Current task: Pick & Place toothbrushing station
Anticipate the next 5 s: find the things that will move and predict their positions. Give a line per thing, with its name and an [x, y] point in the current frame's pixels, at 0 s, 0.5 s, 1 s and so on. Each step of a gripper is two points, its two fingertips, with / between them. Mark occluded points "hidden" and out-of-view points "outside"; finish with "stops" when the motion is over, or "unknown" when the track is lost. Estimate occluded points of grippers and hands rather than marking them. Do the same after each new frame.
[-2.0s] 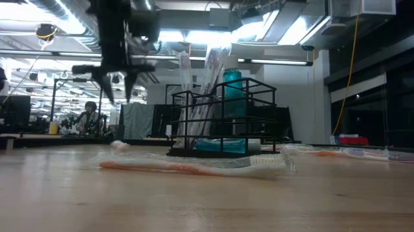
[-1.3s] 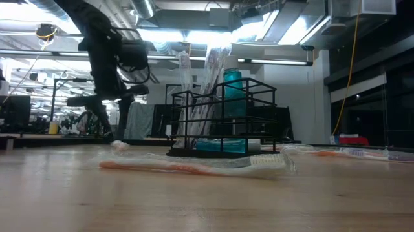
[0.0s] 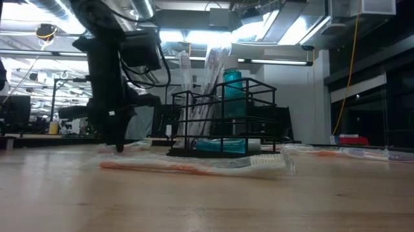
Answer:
wrapped orange toothbrush 1: [124, 148] hidden hidden hidden hidden hidden hidden hidden hidden [270, 30] [261, 57]
right gripper: outside outside outside outside outside outside outside outside outside [262, 4]/[262, 6] [253, 28]/[253, 31]

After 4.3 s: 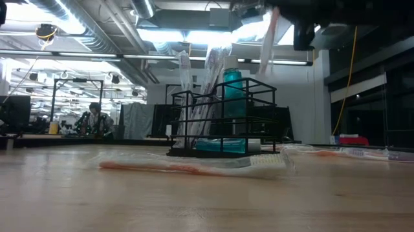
wrapped orange toothbrush 1: [272, 24] [267, 37] [254, 86] [256, 91] [259, 96] [261, 101] stops
right gripper: [265, 1]/[265, 3] [258, 10]/[258, 12] [246, 55]/[245, 58] [265, 37]/[265, 41] [284, 20]/[285, 24] [298, 14]/[300, 20] [291, 58]/[294, 64] [285, 97]/[291, 103] [285, 117]/[297, 122] [284, 137]/[303, 141] [293, 143]/[309, 145]

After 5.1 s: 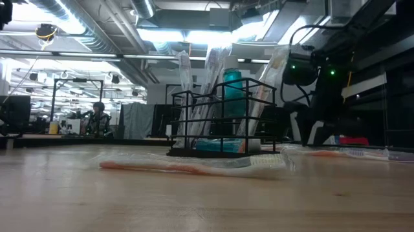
wrapped orange toothbrush 2: [281, 148] [281, 148] [277, 148] [267, 148] [267, 148] [267, 148] [266, 148] [265, 148] [264, 148] [249, 137] [262, 97]
right gripper: [295, 144]/[310, 146] [307, 146]/[316, 146] [303, 142]/[306, 142] [277, 125]/[282, 126] [276, 131]/[287, 133] [276, 137]/[292, 139] [275, 142]/[294, 144] [275, 143]/[286, 145] [275, 144]/[279, 145] [260, 136]/[263, 137] [278, 73]/[281, 75]

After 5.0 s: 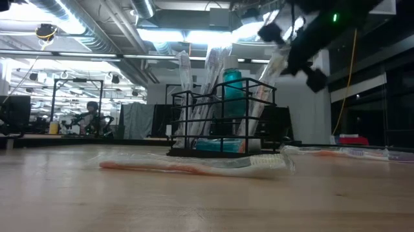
wrapped orange toothbrush 1: [261, 101] [261, 101] [261, 101] [260, 102] [260, 102] [257, 102] [255, 102] stops
wrapped orange toothbrush 2: [262, 97] [260, 66] [254, 28] [273, 10] [273, 19] [269, 42] [266, 64] [263, 81] [263, 89] [263, 96] [263, 96]
right gripper: [278, 73]/[281, 75] [271, 21]/[273, 23] outside outside outside outside outside [270, 10]/[274, 12] outside outside outside

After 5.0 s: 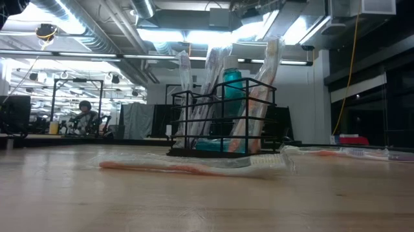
wrapped orange toothbrush 3: [323, 153] [323, 153] [323, 153] [323, 153] [323, 153] [321, 151] [308, 131] [283, 74] [257, 18] hidden [245, 2]
right gripper: outside [291, 75]/[294, 79] [287, 111]/[293, 118] [281, 137]/[288, 144] [278, 145]/[283, 149] [277, 145]/[281, 146] [271, 130]/[274, 131] outside outside outside outside

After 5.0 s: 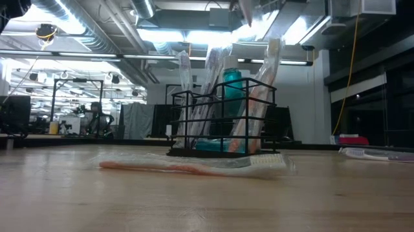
wrapped orange toothbrush 3: [245, 2] hidden hidden hidden hidden [210, 3] [221, 8] hidden hidden [239, 14] [239, 15]

